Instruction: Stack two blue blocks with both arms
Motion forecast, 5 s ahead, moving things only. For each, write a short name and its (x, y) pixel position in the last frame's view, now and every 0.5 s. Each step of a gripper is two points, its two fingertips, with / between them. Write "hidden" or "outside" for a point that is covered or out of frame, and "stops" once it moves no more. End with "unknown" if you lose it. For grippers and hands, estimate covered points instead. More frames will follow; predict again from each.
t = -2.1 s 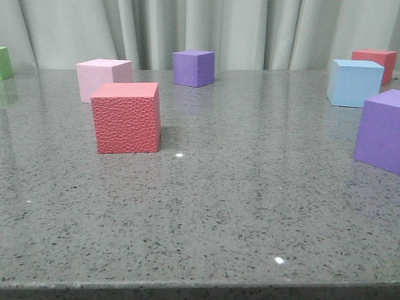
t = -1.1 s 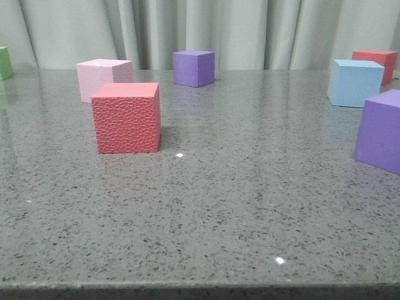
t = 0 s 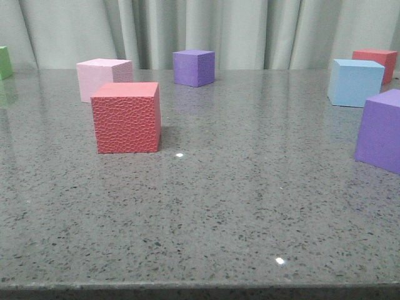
light blue block: (356, 82) (356, 82) (356, 82) (356, 82) (356, 82) (356, 82) (356, 82) (356, 82) (358, 82) (351, 70) (287, 49)
robot's right gripper: outside outside outside outside outside outside (338, 36)/(381, 45) (333, 63)/(375, 72) (335, 68)/(370, 76) (335, 67)/(369, 73) (267, 25)/(298, 33)

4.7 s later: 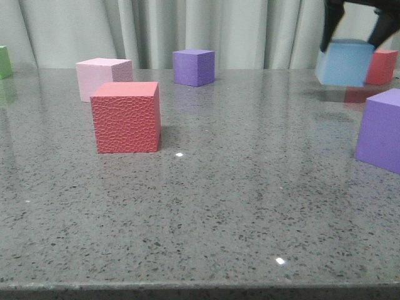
light blue block: (345, 62) (249, 41) (216, 61) (211, 70) (207, 81) (206, 89) stops
robot's right gripper: (320, 47)/(353, 53) (227, 24)/(259, 33) (195, 44)/(228, 54) (194, 60)/(226, 69) (188, 58)/(220, 68) (184, 57)/(224, 69) outside/(242, 12) outside outside outside outside

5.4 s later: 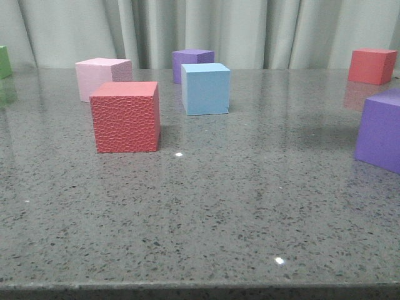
light blue block: hidden hidden hidden (114, 0) (174, 0) (189, 14) (199, 38) (198, 39) (204, 42) (210, 46) (211, 47)
robot's left gripper: outside outside outside outside outside outside (175, 10)/outside (172, 13)/outside (171, 16)/outside outside outside

